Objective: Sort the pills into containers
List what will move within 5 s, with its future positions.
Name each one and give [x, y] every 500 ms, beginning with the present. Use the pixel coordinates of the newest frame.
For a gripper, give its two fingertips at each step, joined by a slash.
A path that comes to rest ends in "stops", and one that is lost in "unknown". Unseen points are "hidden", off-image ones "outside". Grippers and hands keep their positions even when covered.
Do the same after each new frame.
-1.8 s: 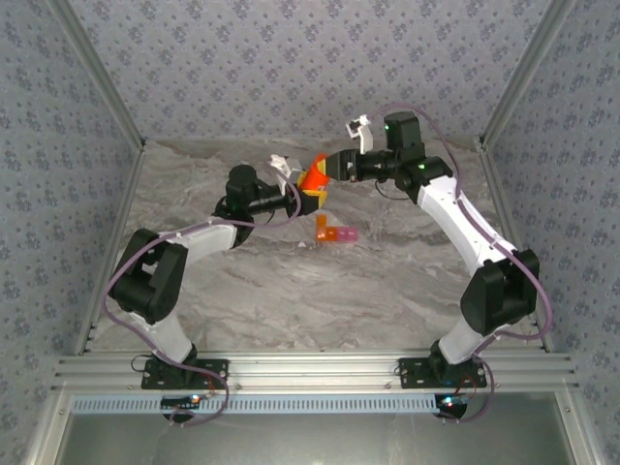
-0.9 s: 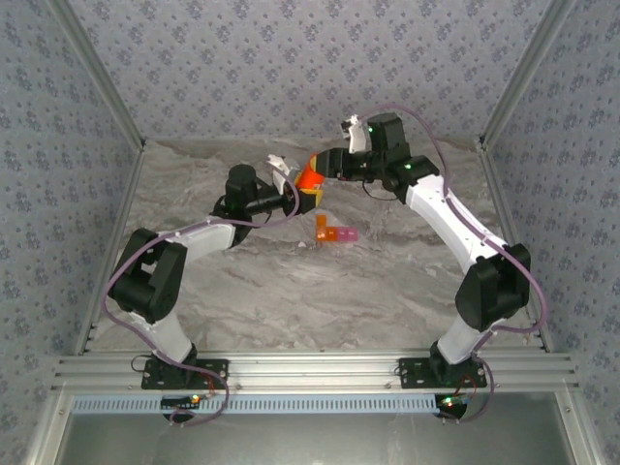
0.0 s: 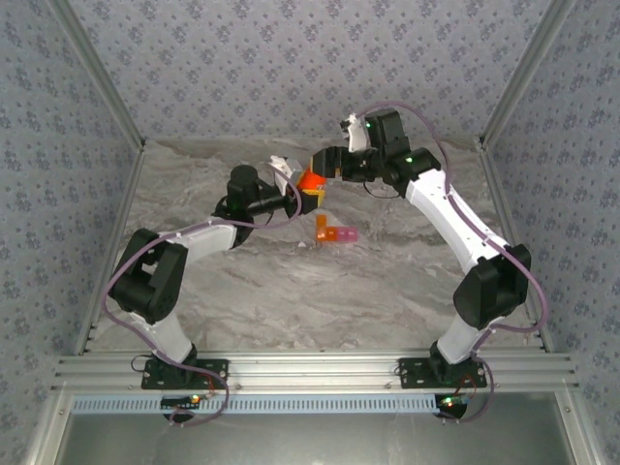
orange pill bottle: [311, 177] [312, 175] [319, 179] [320, 182] stops
robot's left gripper: [316, 179]/[324, 191] [316, 178]/[324, 191] [321, 183]/[327, 196] [323, 186]/[328, 198] [323, 186]/[328, 199] [321, 186]/[328, 198] [316, 188]/[326, 200] [320, 185]/[329, 197] [323, 184]/[329, 197] stops
robot's right gripper: [311, 167]/[329, 170] [318, 168]/[340, 171] [333, 161]/[349, 160] [323, 169]/[336, 167] [325, 169]/[335, 168] [324, 169]/[335, 170] [322, 171]/[334, 174] [329, 154]/[346, 161] [333, 163]/[352, 164] [324, 170]/[341, 167] [327, 173]/[338, 171]

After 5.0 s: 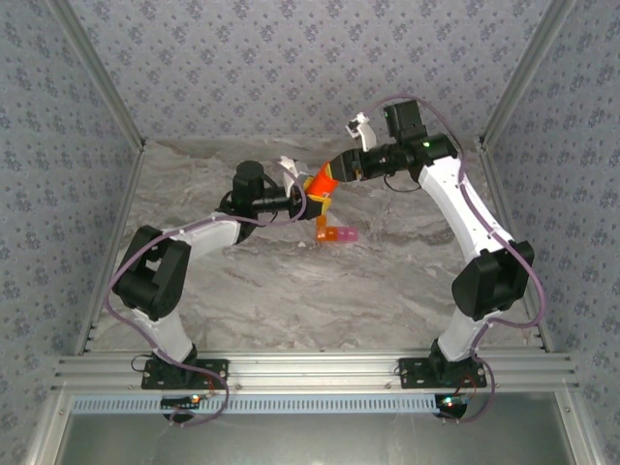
robot's right gripper: [327, 173]/[338, 171] [325, 174]/[336, 176] [324, 174]/[335, 179] [332, 159]/[351, 169] [335, 160]/[354, 159] [321, 170]/[341, 163] [324, 169]/[341, 164] [324, 168]/[335, 165] [331, 165]/[340, 166] [326, 162]/[335, 164] [320, 164]/[331, 167]

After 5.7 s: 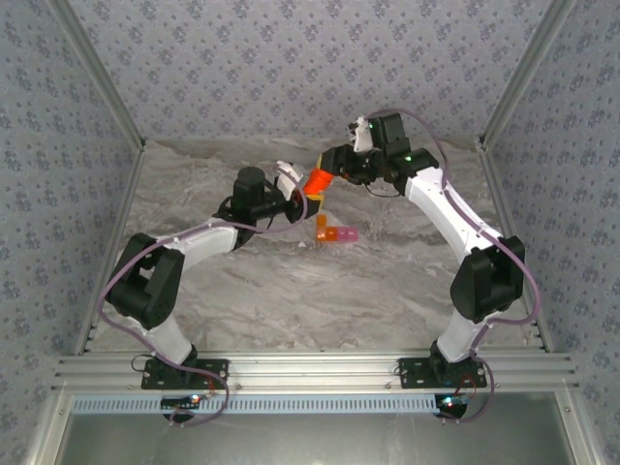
robot's left gripper: [314, 185]/[324, 197] [319, 184]/[328, 196] [316, 179]/[325, 192] [319, 180]/[324, 193] [321, 182]/[325, 194] [321, 182]/[325, 194] [322, 183]/[326, 194] [320, 188]/[324, 198] [322, 186]/[327, 197] [322, 181]/[327, 193] [329, 185]/[333, 199]
robot's right gripper: [319, 166]/[330, 171] [317, 164]/[335, 172] [332, 150]/[353, 160] [334, 153]/[350, 153] [323, 164]/[339, 162] [322, 166]/[335, 164] [322, 166]/[332, 166] [320, 168]/[332, 173] [319, 162]/[338, 170] [346, 146]/[366, 153] [343, 156]/[362, 153]

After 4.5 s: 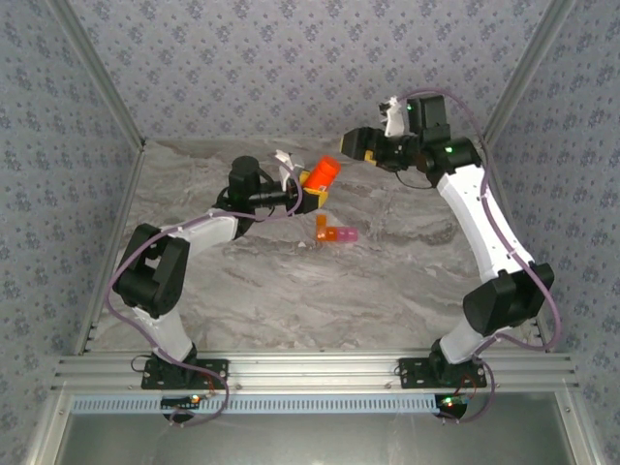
orange pill bottle: [321, 177] [326, 181] [331, 185] [335, 190] [337, 196] stops
robot's left gripper: [322, 182]/[327, 194] [325, 183]/[329, 196] [333, 188]/[337, 203] [341, 192]/[345, 206] stops
robot's right gripper: [341, 147]/[363, 156] [343, 155]/[363, 152] [342, 157]/[361, 154] [343, 164]/[365, 161] [338, 172]/[360, 166] [336, 180]/[357, 174] [337, 182]/[351, 177] [337, 182]/[351, 182] [335, 182]/[352, 183] [332, 174]/[360, 176] [337, 174]/[360, 169]

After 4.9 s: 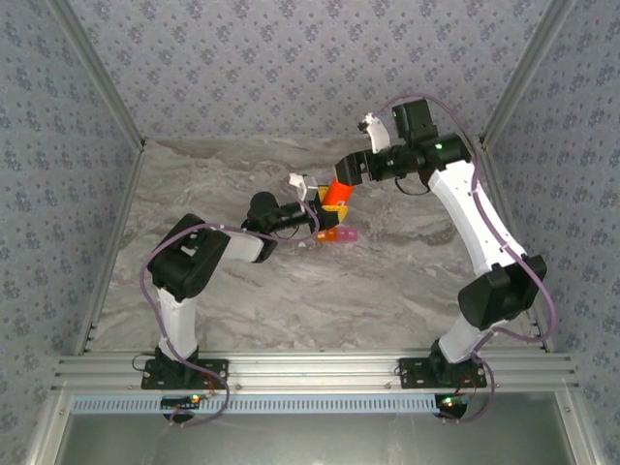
robot's right gripper: [337, 174]/[360, 169] [334, 177]/[354, 172] [334, 178]/[352, 174] [334, 180]/[349, 176] [334, 181]/[348, 180] [333, 180]/[350, 183] [337, 165]/[363, 167] [337, 176]/[358, 170] [337, 178]/[355, 173] [339, 179]/[350, 177] [338, 179]/[352, 182]

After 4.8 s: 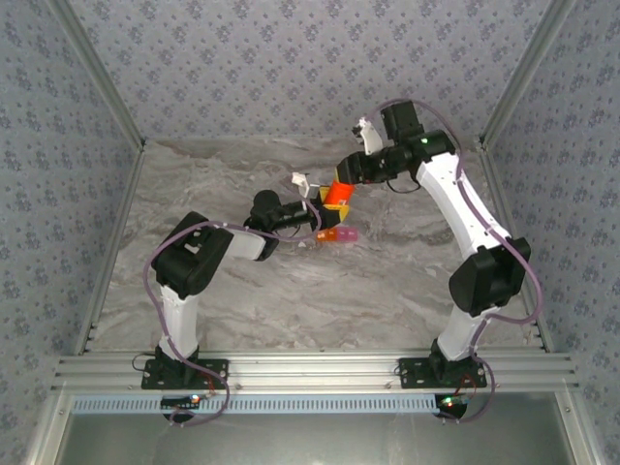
robot's right gripper: [337, 178]/[350, 177] [339, 178]/[353, 181] [338, 155]/[363, 155] [336, 175]/[357, 172] [338, 181]/[354, 179] [338, 183]/[352, 183] [337, 181]/[355, 186] [343, 170]/[367, 172] [341, 180]/[360, 177] [340, 182]/[357, 179] [343, 181]/[355, 180]

